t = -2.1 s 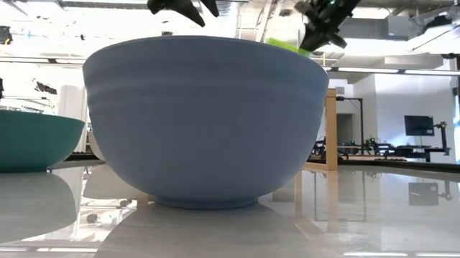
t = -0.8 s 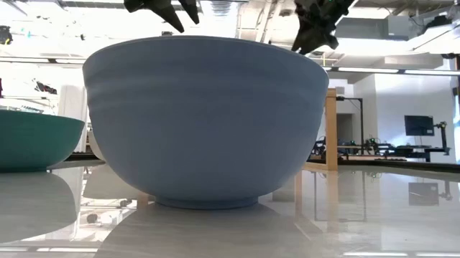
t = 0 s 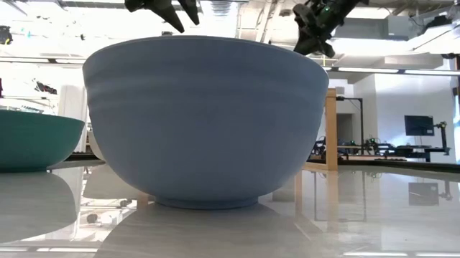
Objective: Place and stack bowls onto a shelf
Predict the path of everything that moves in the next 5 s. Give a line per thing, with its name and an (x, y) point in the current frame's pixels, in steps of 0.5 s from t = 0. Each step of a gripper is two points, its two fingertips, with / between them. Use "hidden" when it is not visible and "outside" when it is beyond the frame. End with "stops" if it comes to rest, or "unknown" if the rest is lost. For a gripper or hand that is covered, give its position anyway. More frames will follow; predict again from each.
blue ribbed bowl: (206, 120) (206, 120) (206, 120) (206, 120) (206, 120) (206, 120) (206, 120) (207, 114) (198, 101) (182, 84) (165, 68)
robot's left gripper: (186, 31)/(198, 24) (186, 33)/(197, 28) (185, 36)/(197, 31) (186, 37)/(197, 31) (193, 25)/(204, 17) (195, 50)/(207, 39) (215, 79)/(226, 63) (198, 139)/(202, 126) (207, 75)/(208, 54) (186, 126)/(181, 111) (190, 107)/(190, 107)
robot's right gripper: (292, 58)/(292, 58) (284, 46)/(284, 46) (282, 61)/(283, 62) (284, 38)/(284, 38) (274, 21)/(274, 22) (269, 13)/(269, 13) (278, 21)/(279, 23) (307, 9)/(312, 17) (308, 9)/(316, 20) (308, 6)/(316, 18) outside/(319, 12)

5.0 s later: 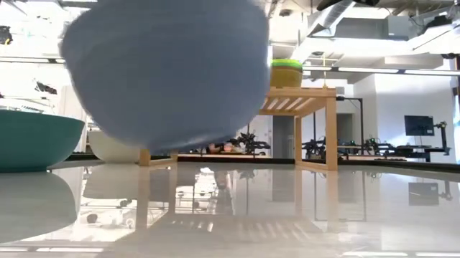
blue ribbed bowl: (165, 68) (200, 52) (203, 70) (203, 75) stops
teal bowl: (26, 140) (26, 140) (26, 140) (26, 140) (26, 140) (26, 140) (26, 140) (26, 140) (26, 140) (54, 106) (101, 49)
robot's left gripper: (190, 107)/(190, 107) (194, 48)/(194, 48) (190, 77)/(190, 77) (189, 61)/(197, 56) (159, 22)/(166, 15) (88, 43)/(88, 31) (60, 61)/(58, 51) (40, 69)/(41, 68) (36, 124)/(37, 125) (36, 142)/(35, 142) (96, 60)/(96, 60)
robot's right gripper: outside/(319, 12) outside/(324, 7) (319, 16)/(327, 24) (314, 18)/(321, 26) outside outside outside (86, 26)/(100, 42) outside/(151, 12) outside/(181, 14) outside

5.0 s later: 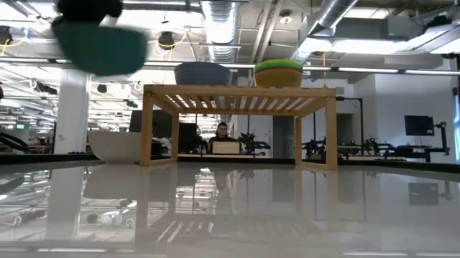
teal bowl: (101, 49) (189, 34) (203, 64) stops
white bowl: (119, 146) (119, 146) (119, 146) (119, 146) (119, 146) (119, 146) (119, 146) (119, 146) (125, 141) (141, 118) (172, 40)
robot's left gripper: (96, 60)/(96, 60) (171, 37)/(171, 37) (187, 62)/(189, 61) (166, 55)/(176, 54) (148, 76)/(158, 76) (135, 105)/(145, 104) (102, 129)/(113, 130) (106, 132)/(113, 134) (102, 147)/(108, 149) (116, 111)/(116, 111) (154, 46)/(154, 46)
robot's right gripper: outside outside outside outside outside/(343, 1) (350, 20)/(353, 24) (329, 12)/(332, 17) (326, 18)/(329, 23) (326, 18)/(328, 23) (324, 18)/(327, 23) (321, 16)/(323, 21)

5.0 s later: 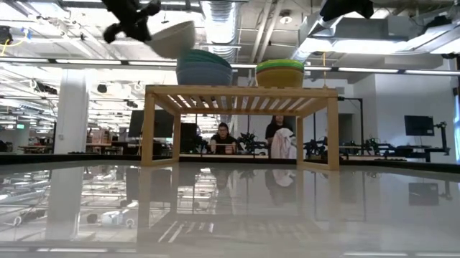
white bowl: (172, 40) (203, 40) (203, 58) stops
robot's left gripper: (154, 46)/(154, 46) (184, 48)/(184, 48) (186, 63)/(186, 62) (184, 61)/(190, 58) (185, 51)/(194, 46) (152, 3)/outside (93, 33)/(96, 24) (23, 92)/(16, 86) outside outside outside
robot's right gripper: (321, 16)/(323, 21) (319, 11)/(322, 17) (321, 11)/(323, 17) (323, 14)/(326, 20) (321, 12)/(323, 18) (291, 12)/(293, 18) (263, 1)/(264, 10) outside/(262, 3) stops

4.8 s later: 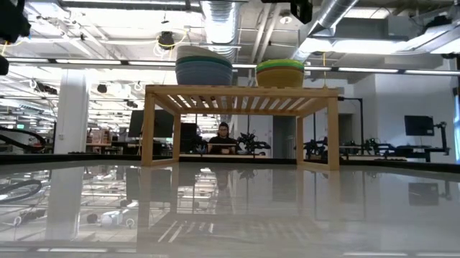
red bowl: hidden hidden hidden hidden hidden hidden hidden (180, 5) (202, 38) (199, 51) (199, 53)
robot's left gripper: outside outside outside outside outside outside (80, 23)/(80, 23) (167, 10)/(167, 10) (188, 50)/(188, 50) (184, 51)/(191, 48) (184, 5)/outside
robot's right gripper: outside/(263, 2) outside/(263, 0) outside outside outside/(264, 4) outside/(263, 3) (263, 1)/(264, 10) (263, 15)/(265, 22) (266, 23)/(269, 30) (266, 24)/(269, 30) outside

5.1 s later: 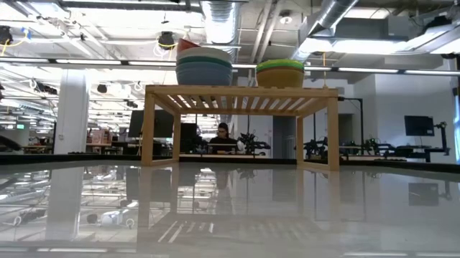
robot's left gripper: (182, 2)/outside (127, 17)/(126, 12) (121, 56)/(120, 56) (120, 70)/(120, 70) (121, 73)/(121, 73) stops
robot's right gripper: outside outside (366, 27)/(366, 27) (368, 59)/(368, 59) (368, 62)/(367, 63) stops

